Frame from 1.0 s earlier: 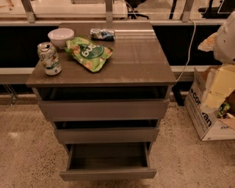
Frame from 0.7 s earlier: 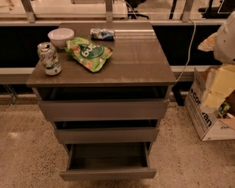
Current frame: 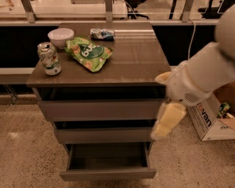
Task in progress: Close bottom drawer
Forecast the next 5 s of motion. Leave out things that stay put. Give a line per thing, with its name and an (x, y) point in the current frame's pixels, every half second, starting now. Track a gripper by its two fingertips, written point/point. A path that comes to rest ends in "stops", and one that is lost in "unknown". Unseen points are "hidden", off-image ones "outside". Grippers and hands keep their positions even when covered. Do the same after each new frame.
robot gripper with yellow fingers: (155, 137)/(155, 79) (149, 141)/(147, 85) (139, 148)/(137, 96) (108, 179)/(111, 138) (101, 185)/(105, 149) (102, 186)/(106, 156) (105, 187)/(110, 171) outside outside outside outside

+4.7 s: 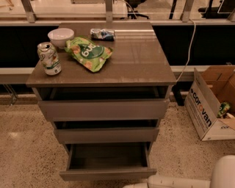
grey bottom drawer: (108, 162) (108, 162) (108, 162) (108, 162) (108, 162) (108, 162) (108, 162) (108, 157) (108, 152) (108, 147) (108, 147)
robot gripper with yellow fingers: outside (108, 184)/(109, 182) (108, 183)/(109, 180) (109, 180)/(110, 178) (110, 178)/(111, 176) (112, 179)/(113, 176) (112, 178)/(113, 174) (112, 172)/(113, 168) (113, 164)/(114, 161) (114, 157)/(115, 154) (115, 155)/(116, 152)

